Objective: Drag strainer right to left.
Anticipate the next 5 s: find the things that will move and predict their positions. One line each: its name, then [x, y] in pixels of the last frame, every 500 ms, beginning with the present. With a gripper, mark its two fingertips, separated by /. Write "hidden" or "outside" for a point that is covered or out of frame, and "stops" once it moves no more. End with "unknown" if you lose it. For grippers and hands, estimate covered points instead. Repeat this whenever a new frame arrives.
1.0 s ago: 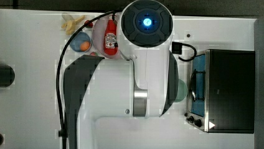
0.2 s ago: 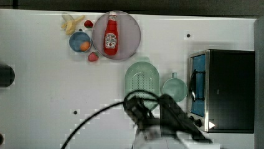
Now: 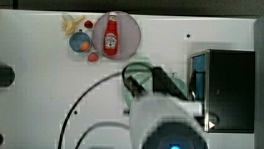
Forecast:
green oval strainer: [142, 86] [142, 86] [142, 86] [141, 87] [134, 88] [136, 86] [119, 88] [104, 88] [90, 88] [79, 87] [69, 86]
gripper: [154, 110]/[135, 86] [145, 93]/[135, 75] [141, 94]/[137, 76] [131, 96]/[129, 79] [129, 99]/[128, 82] [122, 95]/[122, 78] [106, 98]/[105, 82] [89, 97]/[88, 81] [78, 99]/[77, 83] [69, 99]/[68, 82] [61, 95]/[61, 78]

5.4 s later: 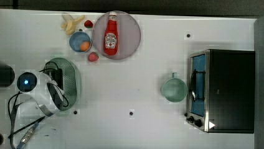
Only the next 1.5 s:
green oval strainer: [62, 84] [57, 88] [55, 88] [55, 88]
gripper: [57, 94]/[56, 78] [47, 98]/[46, 81] [50, 104]/[49, 88] [60, 91]/[53, 71]

